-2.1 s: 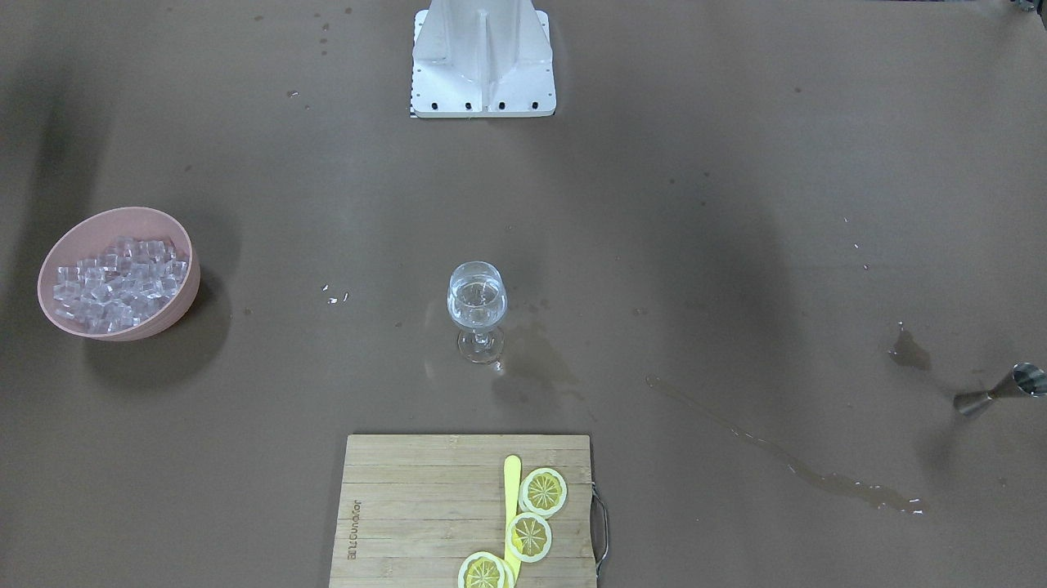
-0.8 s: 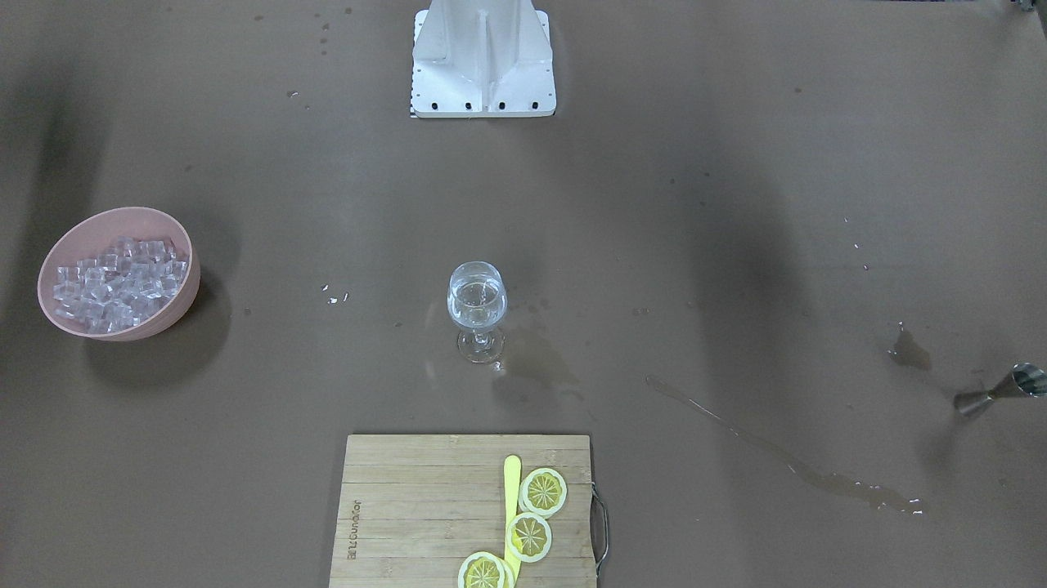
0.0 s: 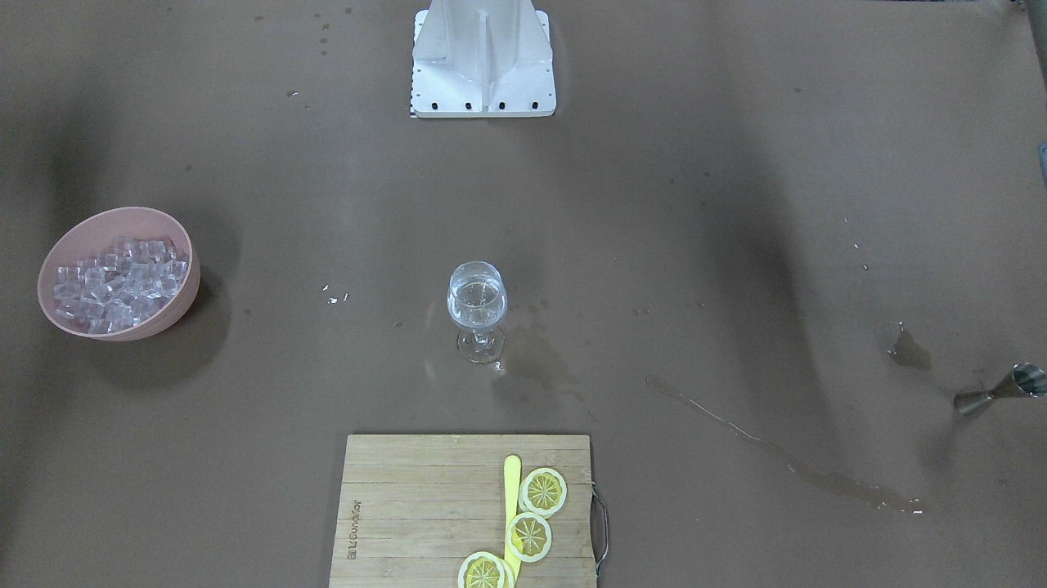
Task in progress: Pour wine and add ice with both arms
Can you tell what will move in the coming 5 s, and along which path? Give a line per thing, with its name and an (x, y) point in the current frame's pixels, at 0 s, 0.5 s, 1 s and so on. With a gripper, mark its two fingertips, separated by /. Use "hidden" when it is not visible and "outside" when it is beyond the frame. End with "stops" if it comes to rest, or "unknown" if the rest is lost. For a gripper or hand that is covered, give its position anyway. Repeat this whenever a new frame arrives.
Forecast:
robot's left gripper: outside outside/(1029, 382) outside/(1005, 388) outside/(997, 386) (1044, 391)/(976, 387) (1040, 386)/(974, 382) (1041, 382)/(975, 380) (1023, 385)/(958, 382) (1016, 392)/(952, 389) stops
robot's right gripper: outside outside (22, 253)/outside (53, 279)/outside (86, 290)/(14, 286) (107, 291)/(37, 288) (119, 296)/(50, 293) (129, 299)/(61, 297) (133, 298)/(68, 296) (140, 294)/(76, 293) (143, 293)/(83, 293)

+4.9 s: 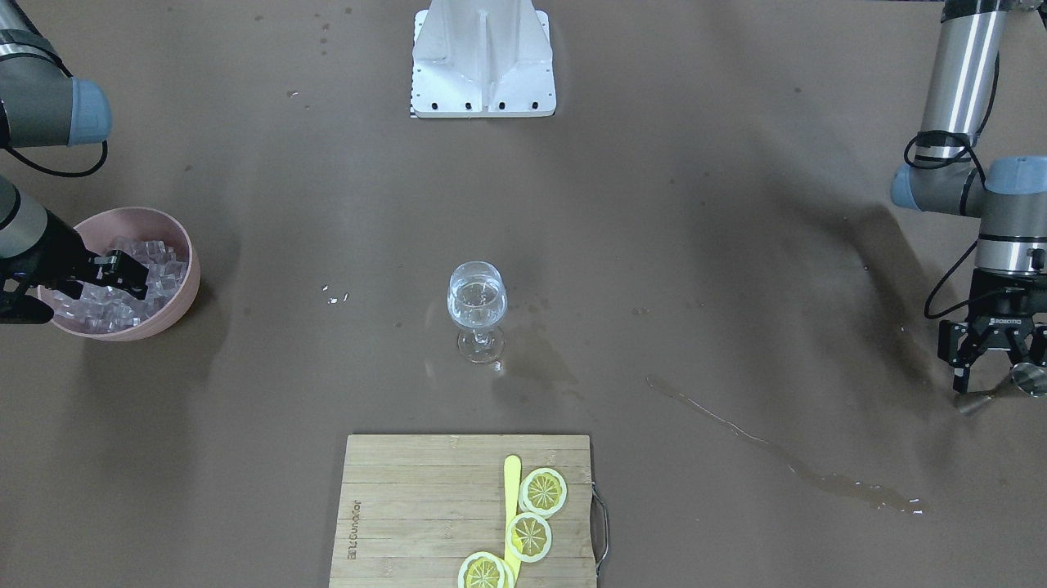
steel jigger: (1001, 389) (1001, 389) (1001, 389) (1001, 389) (1001, 389) (1001, 389) (1001, 389) (1001, 389) (1004, 390) (1007, 399) (1009, 409)
clear ice cube: (126, 301) (126, 301) (126, 301) (126, 300) (125, 298) (125, 295) (121, 286) (111, 266) stops
robot's left gripper: (1012, 394)/(959, 391) (1006, 396)/(963, 394) (1007, 395)/(966, 393) (1004, 396)/(969, 395) (1004, 398)/(972, 397) (1005, 399)/(977, 398) (1006, 400)/(981, 400) (1004, 402)/(983, 401) (1003, 403)/(988, 402) (1005, 412)/(989, 411) (1017, 428)/(1000, 428)
robot's right gripper: (142, 294)/(81, 293) (142, 296)/(94, 295) (140, 297)/(99, 296) (136, 296)/(110, 296) (133, 296)/(115, 296) (136, 293)/(119, 294) (129, 280)/(111, 280) (121, 262)/(103, 262) (113, 260)/(95, 260) stops

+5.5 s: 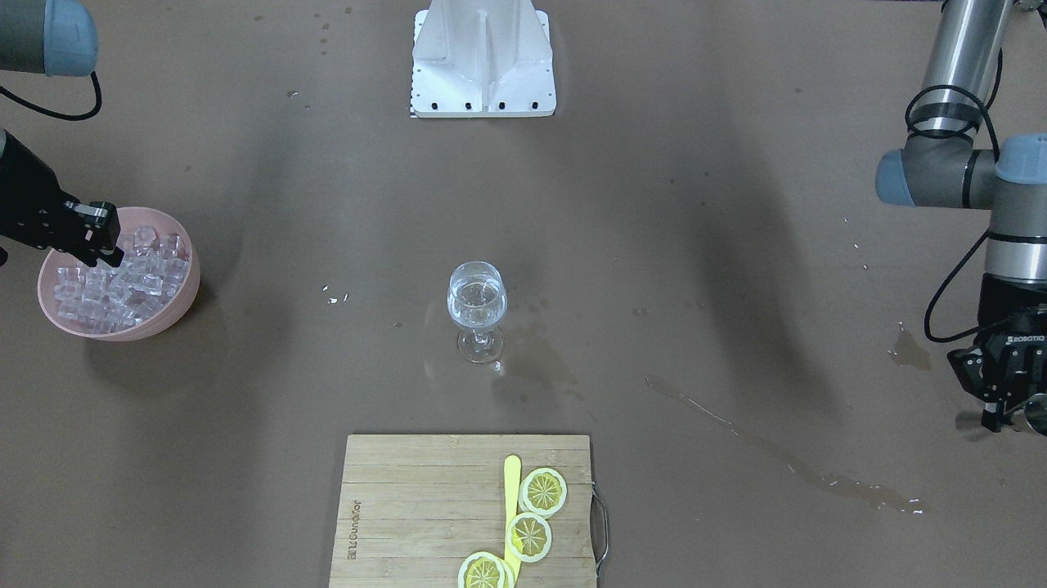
steel jigger: (1011, 418) (944, 394) (877, 370) (779, 338) (673, 303) (585, 275) (559, 273) (533, 270) (530, 276) (536, 286) (541, 293)
clear ice cube: (110, 265) (118, 264) (127, 263) (141, 261) (155, 258) (168, 256) (175, 255) (181, 254) stops
robot's left gripper: (1010, 428)/(992, 429) (994, 390)/(972, 392) (895, 384)/(872, 384) (732, 351)/(712, 350) (640, 311)/(622, 310) (600, 288)/(582, 288) (583, 276)/(567, 277) (554, 281)/(538, 283) (537, 284)/(522, 286) (552, 291)/(538, 293) (561, 304)/(548, 307)
robot's right gripper: (119, 261)/(100, 261) (135, 261)/(116, 261) (138, 260)/(119, 260) (139, 260)/(120, 260) (157, 255)/(137, 254) (169, 253)/(149, 252) (171, 253)/(152, 252) (182, 251)/(163, 250) stops

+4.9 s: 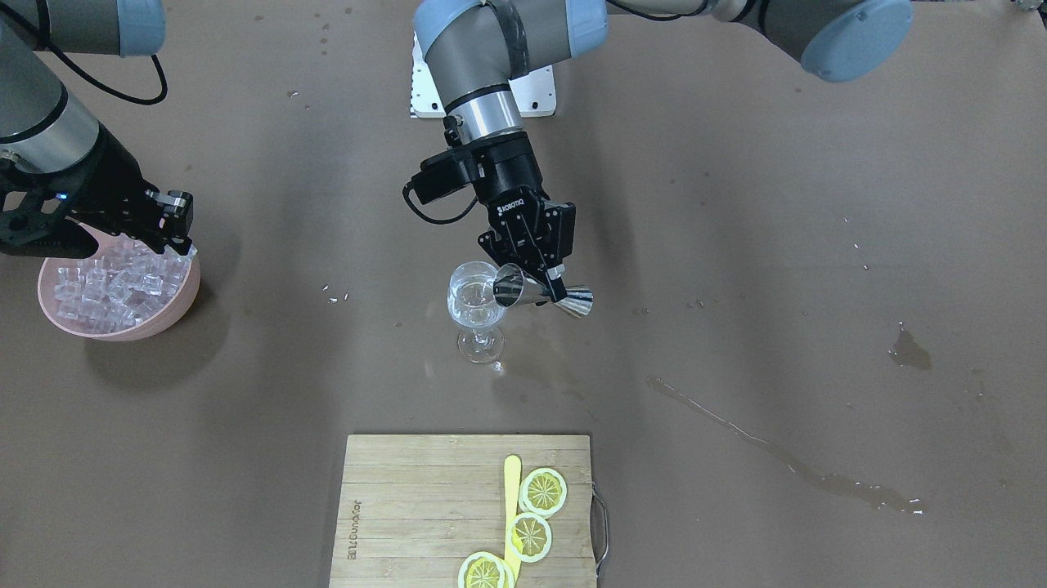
steel jigger: (542, 294) (538, 291) (534, 288) (534, 283) (538, 279) (541, 278) (532, 272) (520, 260) (515, 235) (579, 248) (710, 285)
clear ice cube: (186, 252) (186, 251) (186, 250) (187, 249) (188, 248) (188, 248) (188, 248) (191, 248) (207, 248) (244, 245) (293, 258)
robot's left gripper: (560, 301)/(546, 304) (562, 305)/(550, 308) (552, 294)/(541, 298) (544, 283)/(534, 287) (555, 284)/(545, 289) (559, 282)/(551, 286) (555, 277)/(547, 282) (536, 269)/(526, 274) (530, 238)/(516, 242) (601, 261)/(583, 263) (788, 321)/(767, 323)
robot's right gripper: (187, 250)/(168, 249) (187, 249)/(168, 248) (187, 248)/(168, 247) (188, 246)/(169, 245) (188, 245)/(169, 245) (188, 245)/(169, 244) (188, 245)/(169, 244) (191, 245)/(172, 244) (209, 244)/(190, 243) (248, 241)/(229, 239) (283, 248)/(263, 246)

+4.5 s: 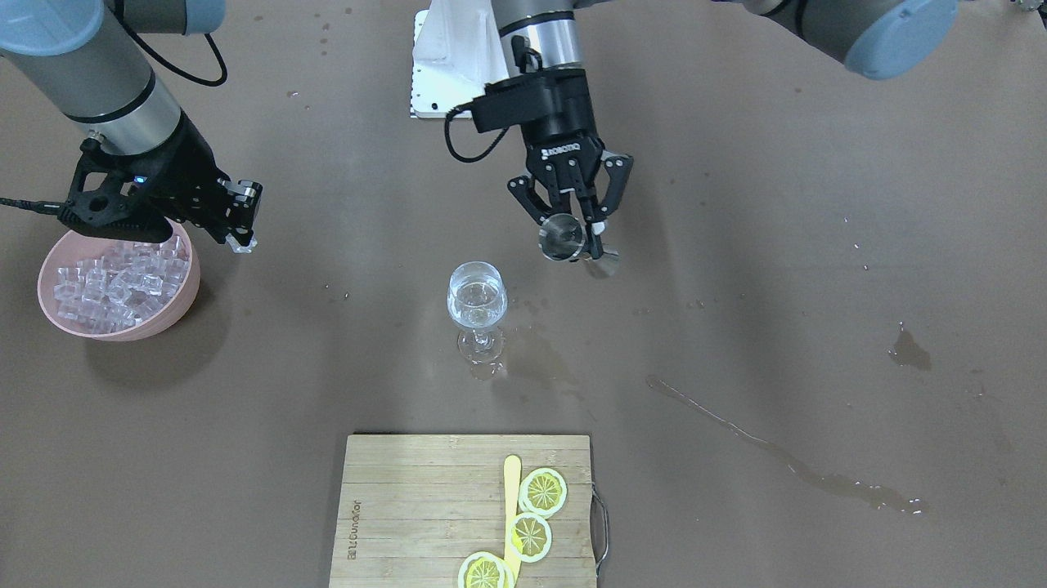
steel jigger: (576, 247) (706, 284) (836, 321) (946, 352) (972, 356) (997, 359) (1020, 356) (1017, 354) (991, 354) (968, 351) (959, 348)
clear ice cube: (242, 245) (291, 257) (340, 269) (388, 279) (431, 279) (467, 279) (477, 276) (482, 279) (484, 288) (479, 299) (478, 302)
robot's left gripper: (597, 259)/(579, 261) (783, 319)/(762, 322) (895, 341)/(876, 344) (937, 354)/(920, 355) (953, 368)/(937, 367) (993, 369)/(977, 369) (1017, 368)/(1001, 368) (1038, 366)/(1022, 367) (990, 366)/(975, 367) (960, 361)/(945, 362) (957, 359)/(942, 359)
robot's right gripper: (247, 241)/(228, 239) (282, 248)/(262, 245) (341, 271)/(321, 268) (396, 278)/(376, 274) (436, 280)/(416, 277) (470, 281)/(450, 278) (479, 275)/(459, 272) (482, 285)/(462, 281) (484, 290)/(465, 287) (504, 289)/(446, 280) (472, 306)/(396, 295)

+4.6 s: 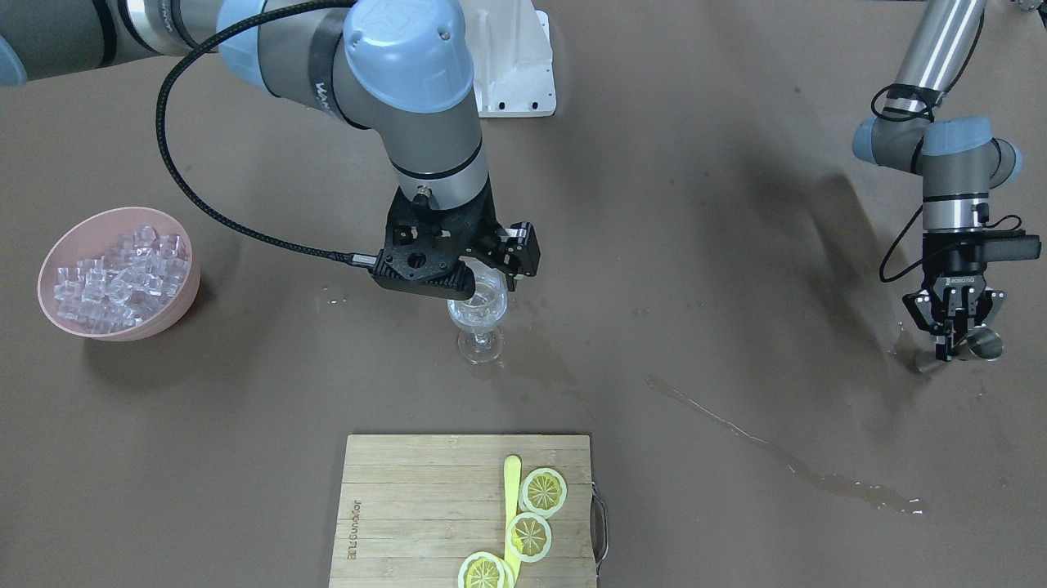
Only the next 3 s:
robot's left gripper: (959, 360)/(944, 361) (956, 358)/(941, 359) (954, 358)/(937, 359) (964, 355)/(927, 356) (979, 339)/(925, 341) (995, 299)/(941, 301) (970, 266)/(922, 264)
robot's right gripper: (508, 288)/(437, 277) (446, 317)/(369, 306) (295, 355)/(212, 351) (82, 375)/outside outside outside outside

